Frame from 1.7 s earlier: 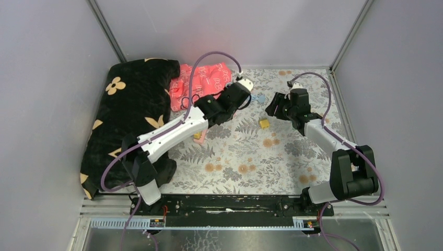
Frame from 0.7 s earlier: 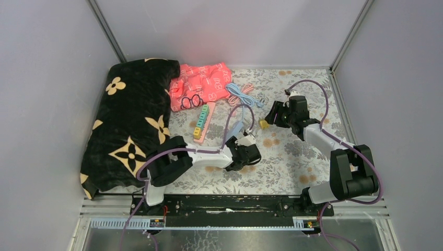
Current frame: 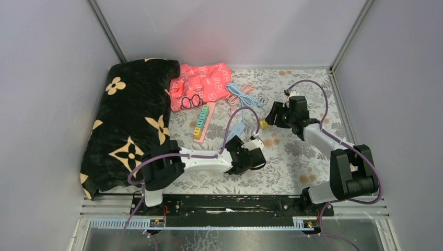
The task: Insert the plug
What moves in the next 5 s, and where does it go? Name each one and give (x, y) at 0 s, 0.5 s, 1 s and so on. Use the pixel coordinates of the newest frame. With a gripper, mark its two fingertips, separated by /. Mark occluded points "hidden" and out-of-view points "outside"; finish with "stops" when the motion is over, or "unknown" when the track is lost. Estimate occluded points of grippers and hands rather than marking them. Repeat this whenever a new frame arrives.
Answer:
yellow plug: (264, 123) (264, 123) (264, 123) (264, 123) (263, 124) (262, 127) (258, 129) (254, 129) stops
robot's left gripper: (224, 149)/(237, 161) (216, 136)/(234, 146) (189, 116)/(210, 123) (175, 116)/(197, 120) (173, 115)/(195, 119) (177, 116)/(199, 120) (183, 118)/(204, 123) (204, 124)/(223, 130) (228, 131)/(245, 138) (238, 126)/(255, 132) (244, 128)/(257, 133)
robot's right gripper: (266, 119)/(276, 121) (264, 117)/(277, 119) (258, 118)/(272, 119) (257, 118)/(270, 117) (256, 123)/(266, 121) (257, 125)/(266, 124) (253, 123)/(261, 125) (252, 123)/(257, 128) (253, 122)/(255, 128) stops

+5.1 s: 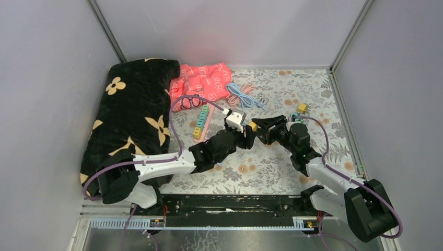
yellow plug: (253, 126) (252, 126) (250, 126) (240, 125) (231, 122) (230, 130) (231, 135) (232, 137) stops
robot's left gripper: (244, 126)/(256, 131) (247, 127)/(254, 129) (247, 127)/(253, 130) (233, 127)/(238, 129) (226, 124)/(231, 126) (223, 130)/(228, 133) (226, 136)/(230, 138) (228, 137)/(232, 139) (228, 137)/(233, 139) (223, 132)/(235, 137) (223, 133)/(235, 136)
robot's right gripper: (252, 120)/(252, 127) (252, 120)/(251, 127) (252, 120)/(251, 128) (247, 118)/(252, 126) (242, 128)/(251, 120) (233, 145)/(240, 125) (228, 146)/(233, 127) (228, 144)/(232, 131) stops

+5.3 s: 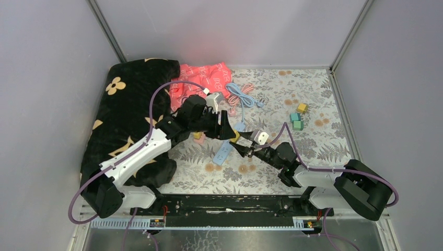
yellow plug: (235, 137) (235, 137) (234, 137) (231, 134) (227, 130) (227, 130) (227, 130) (230, 130) stops
robot's left gripper: (226, 132)/(236, 135) (230, 134)/(236, 136) (231, 136)/(235, 137) (227, 132)/(231, 134) (223, 125)/(228, 127) (223, 128)/(227, 130) (225, 127)/(230, 129) (227, 126)/(232, 127) (229, 127)/(234, 129) stops
robot's right gripper: (230, 141)/(235, 132) (230, 141)/(235, 133) (229, 142)/(235, 134) (226, 145)/(236, 133) (229, 136)/(244, 130) (233, 137)/(245, 140) (236, 139)/(242, 143) (235, 139)/(240, 143) stops

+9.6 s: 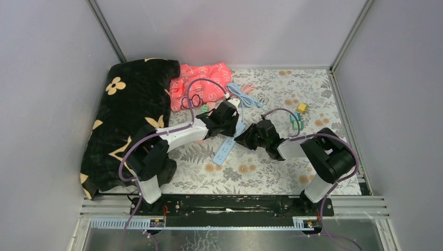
green plug: (298, 125) (298, 125) (298, 125) (298, 125) (298, 125) (298, 125) hidden hidden (297, 126) (293, 127) (288, 128)
robot's left gripper: (229, 130)/(234, 132) (230, 131)/(235, 133) (230, 132)/(235, 134) (230, 132)/(235, 134) (230, 131)/(235, 133) (225, 127)/(240, 133) (202, 109)/(223, 115) (182, 116)/(202, 121) (177, 115)/(198, 120) stops
robot's right gripper: (236, 139)/(237, 141) (236, 139)/(238, 141) (236, 139)/(238, 141) (236, 139)/(238, 141) (244, 137)/(249, 140) (258, 136)/(272, 141) (272, 127)/(291, 133) (289, 118)/(305, 126) (293, 120)/(307, 128) (293, 121)/(306, 125) (284, 124)/(294, 128)

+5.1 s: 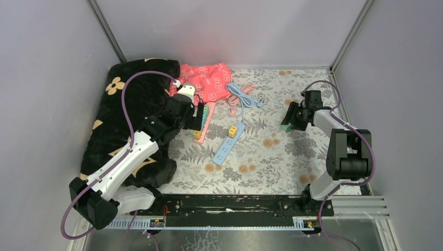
green plug: (287, 128) (288, 127) (287, 126) (283, 126) hidden hidden hidden (255, 128) (242, 138) (237, 139) (237, 137)
robot's left gripper: (177, 115)/(198, 119) (178, 116)/(199, 119) (178, 116)/(198, 119) (177, 115)/(198, 119) (177, 115)/(198, 119) (178, 116)/(198, 119) (182, 118)/(202, 122) (190, 121)/(210, 123) (207, 134)/(222, 134) (221, 136)/(232, 135) (229, 138)/(237, 137)
robot's right gripper: (282, 124)/(291, 127) (281, 125)/(297, 128) (281, 130)/(296, 130) (277, 132)/(290, 130) (279, 131)/(292, 127) (280, 129)/(287, 126) (269, 133)/(276, 130) (253, 131)/(259, 125) (239, 145)/(244, 137) (235, 146)/(239, 137) (234, 143)/(239, 134)

